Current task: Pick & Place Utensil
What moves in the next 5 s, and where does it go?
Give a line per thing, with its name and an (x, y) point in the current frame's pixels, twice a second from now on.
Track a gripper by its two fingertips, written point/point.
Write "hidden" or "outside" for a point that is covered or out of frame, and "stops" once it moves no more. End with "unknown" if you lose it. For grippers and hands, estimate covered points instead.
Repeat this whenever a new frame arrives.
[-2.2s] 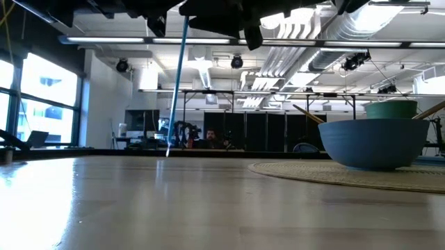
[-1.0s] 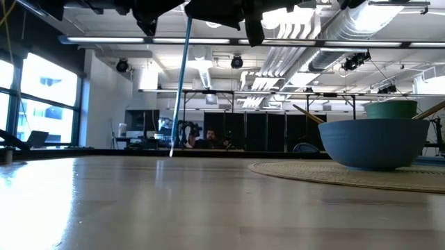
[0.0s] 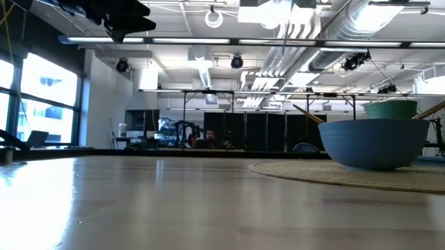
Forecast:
blue plastic utensil: (286, 7) (309, 9) (332, 11) (351, 46) (370, 80) (374, 96) (369, 100) (365, 103) stops
robot's left gripper: (155, 26)/(150, 13) (152, 36)/(147, 24) (146, 41)/(141, 29) (145, 45)/(140, 33) (145, 45)/(140, 34) (145, 47)/(141, 35) (142, 41)/(137, 28) (128, 29)/(122, 16) (119, 25)/(112, 12) (119, 26)/(112, 13) (118, 36)/(113, 24)
robot's right gripper: outside outside outside (348, 8)/(349, 8) (355, 27)/(355, 27) (355, 71)/(357, 71) (353, 61)/(360, 63) outside outside outside outside

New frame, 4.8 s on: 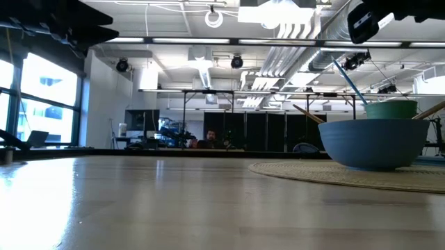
robot's left gripper: (119, 32)/(114, 20) (118, 39)/(112, 27) (118, 42)/(114, 31) (117, 46)/(113, 36) (115, 44)/(110, 32) (109, 38)/(106, 33) (101, 41)/(101, 41) (95, 53)/(95, 53) stops
robot's right gripper: outside outside outside (383, 12)/(383, 12) (374, 40)/(373, 40) (374, 43)/(373, 43) stops

